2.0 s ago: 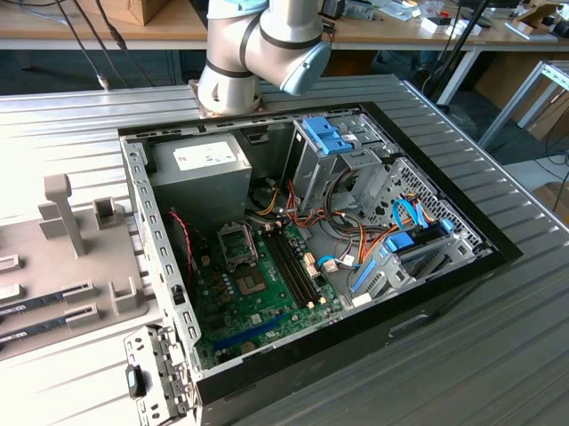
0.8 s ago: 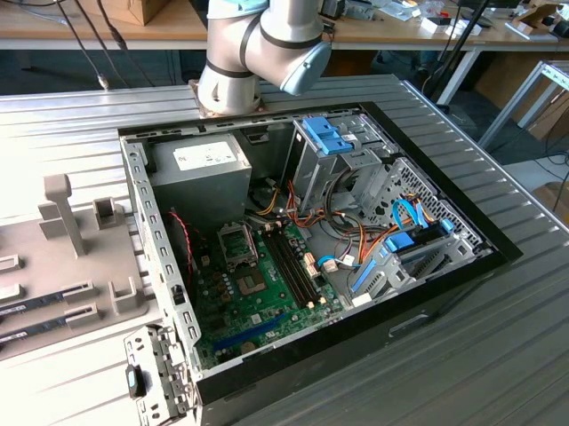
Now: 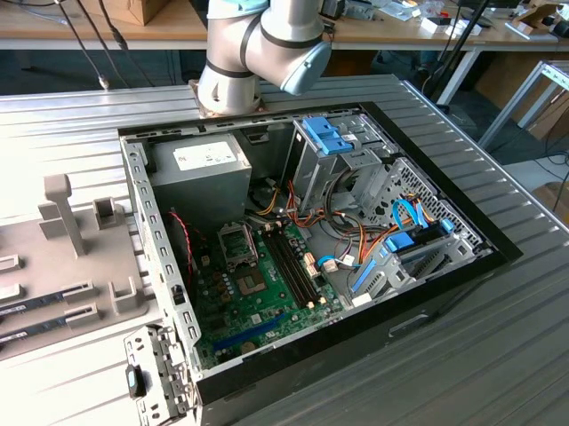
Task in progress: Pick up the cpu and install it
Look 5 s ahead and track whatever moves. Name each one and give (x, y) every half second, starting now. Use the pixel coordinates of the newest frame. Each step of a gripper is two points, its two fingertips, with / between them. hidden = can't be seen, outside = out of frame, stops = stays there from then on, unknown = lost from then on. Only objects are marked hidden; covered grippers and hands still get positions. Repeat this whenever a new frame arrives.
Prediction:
square silver CPU chip: hidden hidden hidden hidden hidden hidden (0, 143) (4, 143) (9, 143) (17, 143) (25, 143)
gripper: outside outside outside outside (2, 143)/outside (9, 143)/outside (16, 143)/outside (22, 143)/outside (32, 143)/outside (39, 143)/outside (50, 143)/(5, 149)

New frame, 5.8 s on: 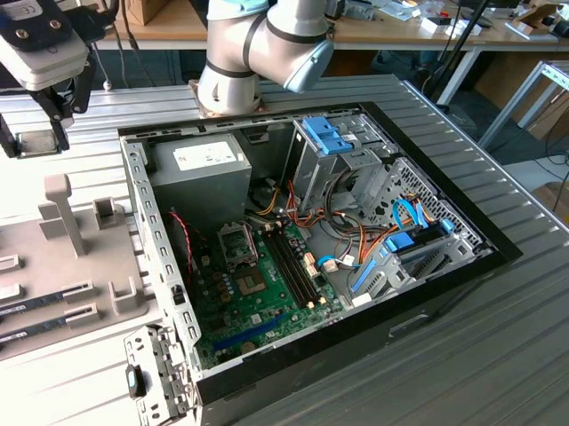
square silver CPU chip: (37, 143) (45, 143) (54, 143) (60, 143) (66, 143) (75, 143) (82, 143) (89, 143) (94, 143) (100, 143) (106, 143)
gripper: (61, 143)/(17, 149) (68, 143)/(25, 149) (76, 143)/(33, 149) (83, 143)/(41, 149) (88, 143)/(47, 149) (94, 143)/(53, 149) (103, 143)/(63, 149) (109, 143)/(70, 149) (115, 143)/(75, 149) (120, 143)/(81, 149) (127, 143)/(89, 149)

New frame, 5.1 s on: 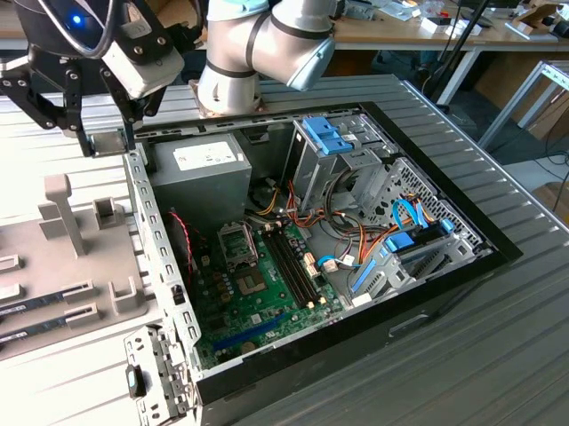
square silver CPU chip: (108, 143) (115, 143) (122, 143) (129, 143) (135, 143) (143, 143) (149, 143) (154, 143) (161, 143) (167, 143) (171, 143)
gripper: (128, 143)/(90, 149) (134, 143)/(97, 149) (140, 143)/(103, 149) (146, 143)/(109, 149) (153, 144)/(118, 149) (161, 144)/(126, 149) (167, 144)/(132, 149) (172, 144)/(138, 149) (178, 144)/(145, 149) (184, 144)/(151, 149) (189, 144)/(157, 149)

